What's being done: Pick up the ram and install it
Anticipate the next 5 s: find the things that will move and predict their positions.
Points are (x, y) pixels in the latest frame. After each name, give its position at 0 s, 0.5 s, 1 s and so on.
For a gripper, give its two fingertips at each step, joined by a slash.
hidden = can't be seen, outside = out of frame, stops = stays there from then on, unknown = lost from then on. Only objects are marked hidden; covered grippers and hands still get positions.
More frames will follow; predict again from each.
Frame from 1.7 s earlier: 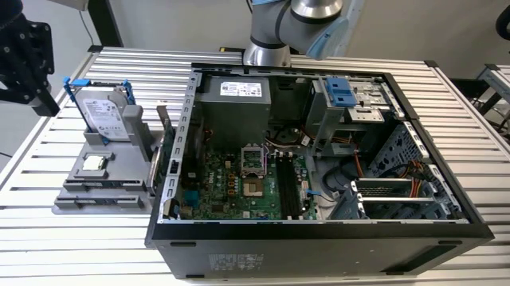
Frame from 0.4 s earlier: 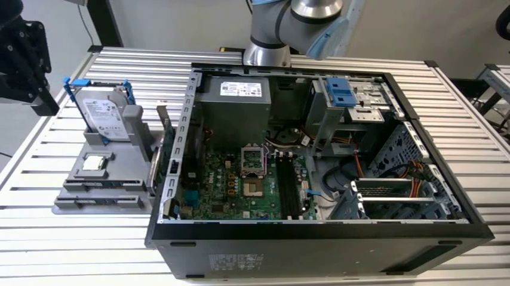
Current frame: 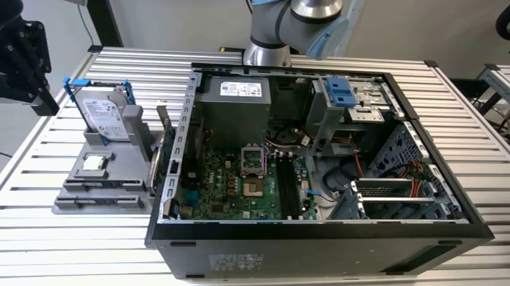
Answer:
gripper: (49, 111)/(49, 111) (55, 81)/(31, 129) (55, 81)/(31, 129) (57, 81)/(34, 129) (60, 84)/(38, 131) (61, 88)/(40, 135) (62, 88)/(41, 136) (65, 93)/(44, 140) (68, 98)/(46, 145) (69, 103)/(48, 149) (70, 107)/(50, 153)

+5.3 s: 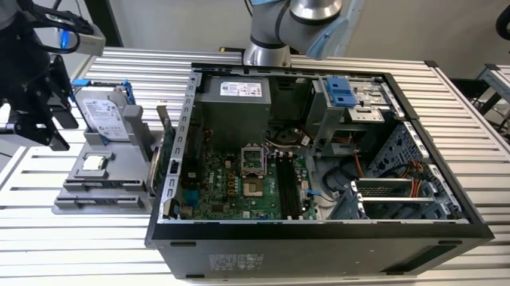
gripper: (71, 110)/(52, 156) (74, 114)/(55, 160) (76, 119)/(58, 165) (78, 123)/(60, 169) (79, 129)/(62, 174) (80, 134)/(63, 180) (82, 137)/(65, 183) (83, 141)/(67, 186) (85, 144)/(69, 190) (88, 147)/(71, 192) (90, 150)/(73, 195)

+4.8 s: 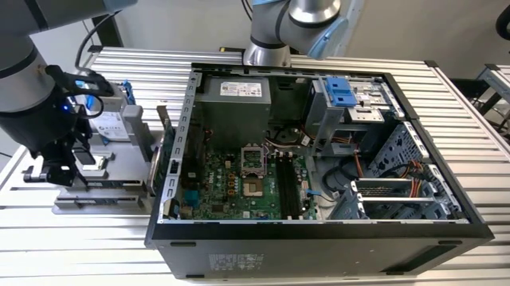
gripper: (89, 148)/(72, 194) (91, 151)/(75, 196) (93, 154)/(76, 198) (93, 157)/(76, 202) (94, 161)/(77, 206) (95, 165)/(78, 210) (97, 168)/(80, 213) (99, 171)/(81, 216) (101, 174)/(83, 218) stops

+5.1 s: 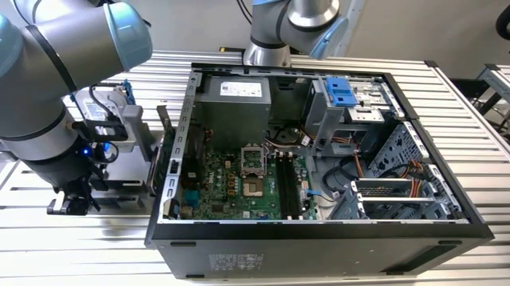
gripper: (102, 176)/(85, 220) (102, 176)/(85, 220) (103, 176)/(85, 220) (104, 176)/(87, 220) (103, 176)/(86, 220) (103, 176)/(86, 220) (103, 176)/(86, 220) (101, 186)/(91, 211) (98, 200)/(98, 200) stops

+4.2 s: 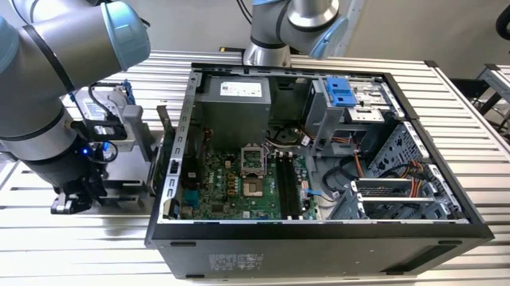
RAM stick: (97, 202) (97, 201) (98, 201) (98, 200) (97, 199) (94, 196) (92, 192) (89, 187) (86, 183) (80, 175) (74, 167)
gripper: (98, 200)/(98, 200) (98, 200)/(98, 200) (98, 200)/(98, 200) (98, 200)/(98, 200) (98, 200)/(98, 200) (95, 196)/(95, 196) (91, 191)/(91, 191) (89, 188)/(89, 188) (84, 182)/(84, 182) (79, 174)/(79, 174) (73, 166)/(73, 166)

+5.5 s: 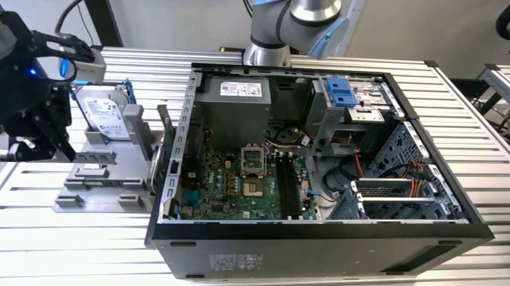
RAM stick: (68, 158) (60, 148) (53, 137) (49, 132) (45, 127) (41, 122) (42, 122) (48, 122) (62, 122) (78, 122) (95, 122)
gripper: (66, 157)/(66, 157) (59, 147)/(59, 147) (51, 136)/(51, 136) (42, 124)/(42, 124) (39, 120)/(39, 120) (39, 120)/(39, 120) (39, 120)/(39, 120) (48, 120)/(48, 120) (63, 120)/(63, 120) (80, 120)/(80, 120) (97, 121)/(97, 121)

